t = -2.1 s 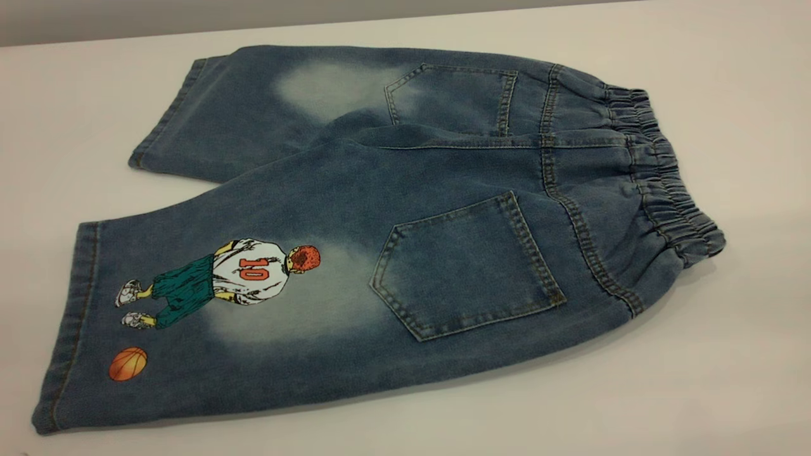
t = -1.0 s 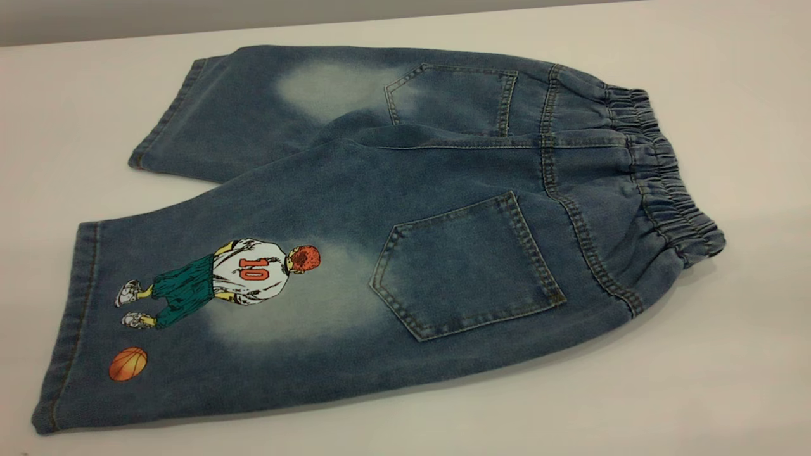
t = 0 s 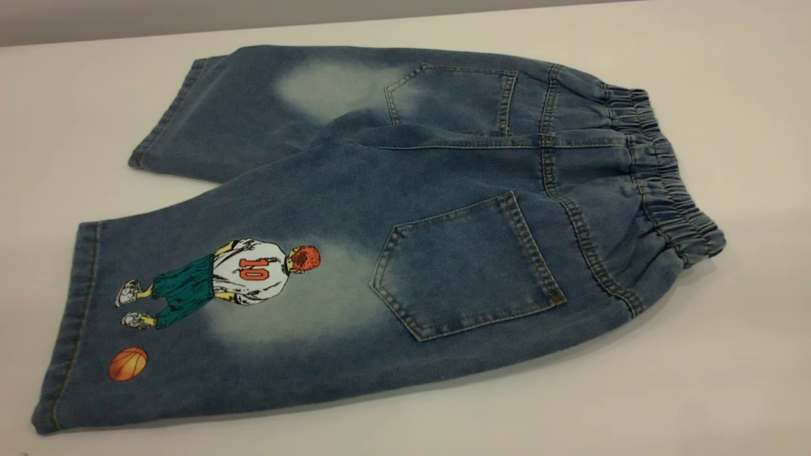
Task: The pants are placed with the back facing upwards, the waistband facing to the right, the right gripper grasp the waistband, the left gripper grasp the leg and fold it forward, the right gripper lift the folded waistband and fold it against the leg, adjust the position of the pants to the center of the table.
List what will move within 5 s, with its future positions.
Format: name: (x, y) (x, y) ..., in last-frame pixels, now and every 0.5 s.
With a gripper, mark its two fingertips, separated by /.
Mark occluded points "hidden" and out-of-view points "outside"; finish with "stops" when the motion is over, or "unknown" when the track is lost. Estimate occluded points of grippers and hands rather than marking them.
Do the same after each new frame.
right gripper: outside outside outside outside outside (617, 65)/(667, 101) (645, 105)/(694, 140) (688, 167)/(736, 202) (705, 196)/(749, 235) (697, 225)/(737, 265) (683, 226)/(718, 268)

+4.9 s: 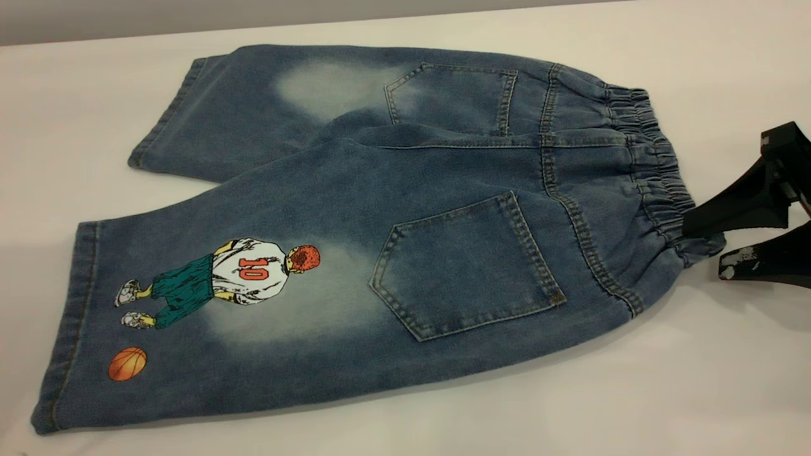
left gripper: outside outside outside outside (73, 307)/(15, 308) (48, 361)/(2, 357) (63, 377)/(15, 378) (86, 391)/(41, 415) (92, 385)/(51, 407) (94, 383)/(62, 405) (86, 386)/(66, 402)
right gripper: (684, 227)/(721, 269) (679, 225)/(709, 264) (685, 233)/(693, 247) (684, 231)/(692, 245) (683, 229)/(691, 244) (681, 225)/(688, 241) (678, 222)/(686, 237) stops

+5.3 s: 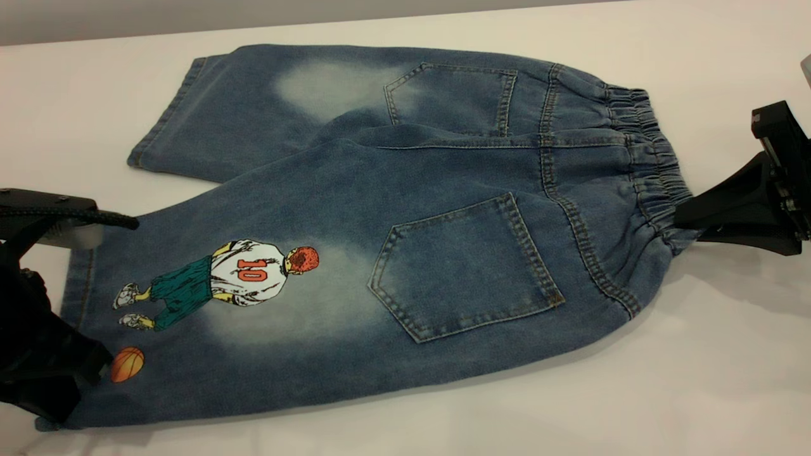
blue denim pants: (374, 224) (374, 220) (380, 188) (387, 157) (396, 130) (397, 90) (400, 71) (414, 66) (420, 61) (426, 60) (428, 60)
left gripper: (81, 388)/(68, 400) (86, 361)/(75, 372) (89, 269)/(78, 279) (94, 178)/(84, 186) (142, 99)/(132, 106) (162, 49)/(152, 56) outside outside outside outside outside
right gripper: (675, 218)/(684, 234) (675, 214)/(684, 230) (693, 147)/(700, 163) (710, 82)/(716, 97) (726, 32)/(731, 43) (740, 0)/(745, 5) outside outside outside outside outside

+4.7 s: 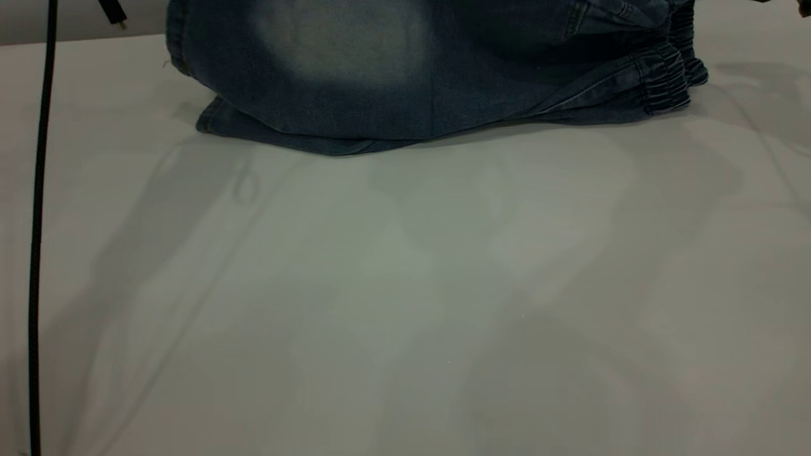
right gripper: outside outside (698, 0)/(707, 12) (701, 4)/(715, 35) (703, 14)/(724, 78) (694, 25)/(713, 87) (677, 27)/(700, 88) (669, 31)/(692, 90) (641, 36)/(663, 86) (624, 43)/(644, 82) (620, 51)/(638, 79)

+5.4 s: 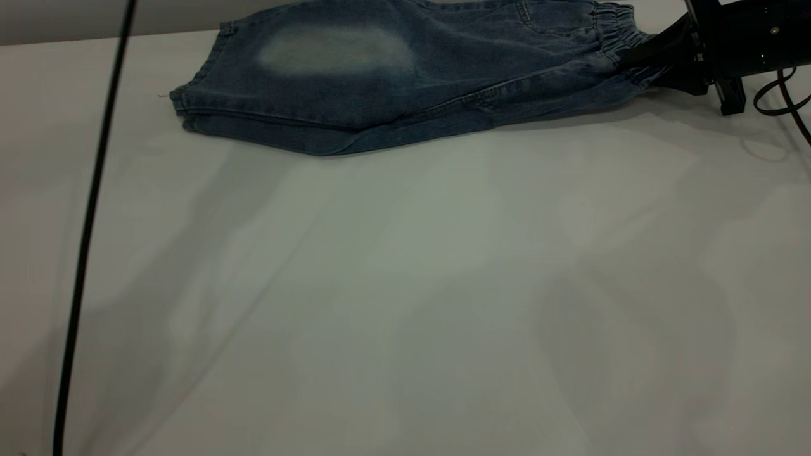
blue denim pants: (416, 71) (409, 67) (398, 65) (383, 63) (356, 67) (342, 68) (335, 69) (331, 73) (328, 78) (325, 82) (323, 86)
left gripper: outside (373, 56)/(324, 44) (373, 68)/(326, 56) (374, 89)/(328, 78) (375, 92)/(329, 80) (364, 67)/(317, 54) outside outside outside outside outside
right gripper: (617, 58)/(634, 76) (622, 27)/(637, 43) outside outside outside outside outside outside outside (312, 0)/(319, 8) (306, 0)/(320, 10)

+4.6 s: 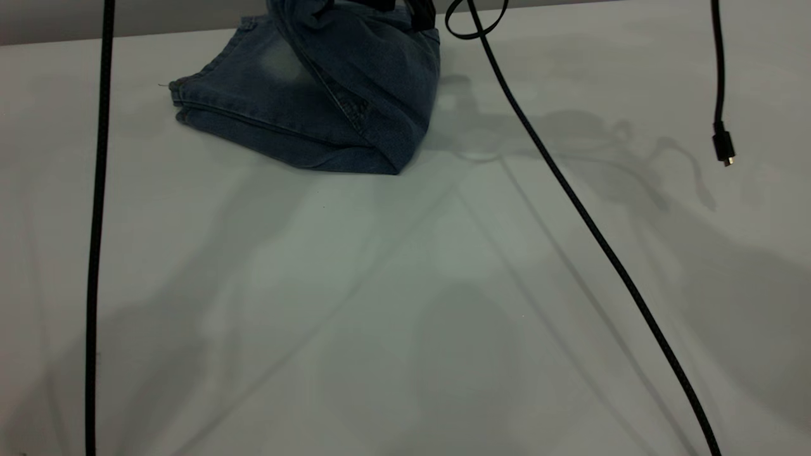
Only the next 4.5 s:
blue denim pants: (324, 84) (323, 87) (318, 87) (314, 87) (309, 86) (310, 87) (310, 88) (366, 101) (391, 107) (393, 108)
left gripper: outside outside outside outside outside outside (305, 92)/(267, 84) (362, 102)/(320, 95) (394, 65)/(354, 49) (389, 86)/(370, 79)

